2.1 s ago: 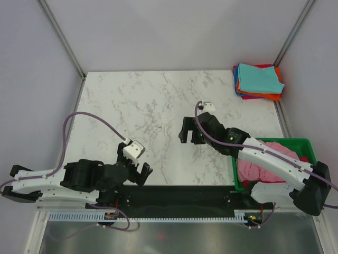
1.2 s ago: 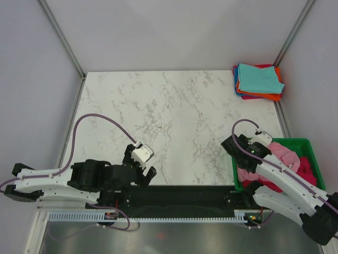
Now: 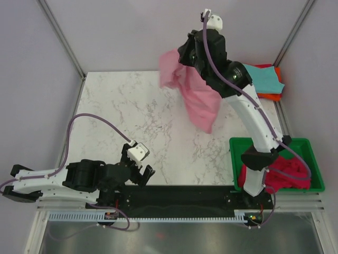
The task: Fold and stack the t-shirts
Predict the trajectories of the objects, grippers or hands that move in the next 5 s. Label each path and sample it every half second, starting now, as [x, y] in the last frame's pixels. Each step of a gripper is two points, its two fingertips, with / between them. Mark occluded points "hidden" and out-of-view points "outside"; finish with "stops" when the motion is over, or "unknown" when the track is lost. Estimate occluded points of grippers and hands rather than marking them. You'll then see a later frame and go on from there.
pink t-shirt: [193, 89] [179, 119] [184, 138] [184, 139] [184, 139] [183, 138] [162, 137] [152, 136] [160, 128] [165, 120] [164, 118]
robot's left gripper: [141, 157]/[155, 171] [139, 155]/[153, 169] [132, 143]/[149, 147] [134, 129]/[146, 128] [139, 127]/[148, 126] [145, 123]/[145, 123] [112, 91]/[112, 91] [116, 121]/[116, 121] [115, 122]/[115, 122] [111, 122]/[111, 122] [118, 123]/[118, 123]
robot's right gripper: [183, 49]/[183, 49] [207, 116]/[225, 121] [208, 129]/[225, 134] [195, 145]/[212, 146] [196, 146]/[212, 147] [198, 150]/[215, 151] [198, 152]/[215, 154] [177, 155]/[193, 154] [182, 142]/[182, 142] [196, 85]/[207, 87] [201, 119]/[215, 121]

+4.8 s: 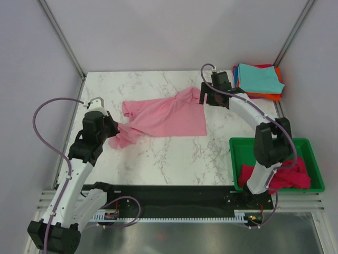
pink t-shirt: [164, 118] [164, 118] [164, 118] [164, 120] [171, 136] [160, 121] [175, 133] [175, 133] [175, 133] [169, 128] [160, 121]
robot's left gripper: [116, 123]/[116, 123] [118, 123]/[118, 123] [118, 123]/[118, 123] [109, 111]/[109, 111] [73, 95]/[73, 95] [114, 31]/[114, 31] [125, 79]/[139, 81] [130, 90]/[143, 91] [139, 112]/[151, 112] [124, 102]/[137, 102] [115, 90]/[130, 89]
robot's right gripper: [201, 102]/[216, 103] [200, 137]/[212, 139] [201, 133]/[201, 133] [200, 113]/[200, 113] [236, 100]/[236, 100] [231, 50]/[231, 50] [207, 82]/[224, 84] [202, 99]/[218, 101] [195, 111]/[210, 113] [179, 97]/[191, 100] [172, 91]/[183, 95]

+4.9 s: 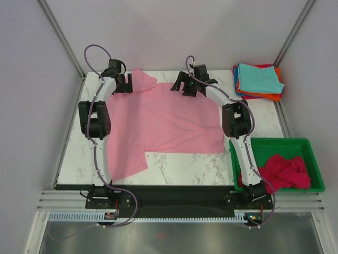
robot's left gripper: [115, 93]/[130, 92] [108, 109]/[127, 106] [126, 170]/[140, 164] [126, 176]/[138, 171] [131, 170]/[133, 170] [125, 154]/[125, 154] [116, 147]/[116, 147] [115, 146]/[115, 146] [115, 146]/[115, 146] [117, 147]/[117, 147] [124, 138]/[124, 138]
robot's right gripper: [172, 91]/[183, 95] [177, 93]/[190, 96] [188, 123]/[202, 125] [193, 129]/[207, 131] [195, 134]/[210, 135] [203, 151]/[220, 154] [209, 151]/[225, 156] [212, 149]/[224, 153] [218, 153]/[224, 155] [219, 150]/[219, 150] [218, 150]/[218, 150]

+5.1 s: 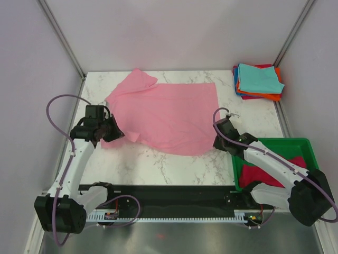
pink t-shirt: [162, 115] [161, 109] [161, 108] [161, 107] [161, 107] [161, 107] [161, 107] [161, 107] [161, 108] [162, 112] [162, 111]
robot's left gripper: [123, 135]/[123, 135] [123, 116]/[123, 116] [122, 111]/[122, 111] [119, 106]/[126, 105] [101, 116]/[115, 110] [97, 135]/[108, 127] [102, 139]/[109, 132] [100, 131]/[100, 131] [95, 134]/[98, 129] [111, 120]/[116, 117] [128, 129]/[132, 127]
robot's right gripper: [217, 144]/[217, 144] [221, 128]/[221, 128] [218, 120]/[218, 120] [213, 111]/[222, 114] [215, 113]/[229, 118] [213, 130]/[223, 134] [215, 129]/[219, 130] [216, 129]/[216, 129] [220, 133]/[223, 134] [223, 123]/[238, 129] [223, 120]/[239, 125]

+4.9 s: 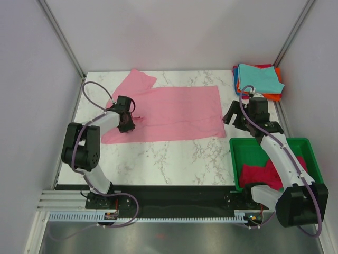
robot's left gripper: [127, 130]/[131, 129] [129, 122]/[133, 120] [128, 118]/[132, 117] [130, 111]/[134, 110] [124, 86]/[130, 84] [117, 118]/[122, 116] [120, 118]/[125, 115] [123, 113]/[123, 113] [112, 97]/[119, 92] [109, 113]/[116, 108] [113, 133]/[119, 128]
robot's right gripper: [224, 119]/[239, 124] [223, 124]/[238, 129] [219, 127]/[234, 131] [219, 128]/[234, 132] [218, 128]/[233, 132] [208, 130]/[224, 132] [209, 131]/[225, 133] [209, 133]/[224, 135] [209, 133]/[224, 135] [204, 129]/[219, 131] [201, 129]/[216, 131]

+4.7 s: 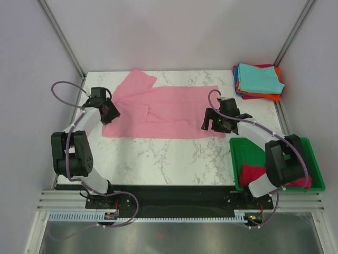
pink t-shirt: [162, 110] [162, 111] [163, 112] [163, 112] [163, 112] [163, 112] [160, 113] [154, 116] [151, 117] stops
robot's left gripper: [111, 121]/[118, 116] [109, 134]/[114, 130] [95, 135]/[100, 130] [105, 89]/[114, 82] [110, 111]/[120, 103] [104, 141]/[112, 132] [106, 136]/[106, 136] [92, 140]/[94, 138] [93, 108]/[103, 100] [111, 67]/[120, 62] [116, 79]/[122, 73]
robot's right gripper: [202, 128]/[217, 130] [202, 130]/[216, 133] [206, 135]/[221, 139] [194, 125]/[208, 126] [184, 117]/[200, 118] [202, 124]/[218, 126] [208, 126]/[224, 129] [211, 123]/[228, 127] [206, 123]/[222, 126] [196, 123]/[211, 125] [192, 127]/[207, 128]

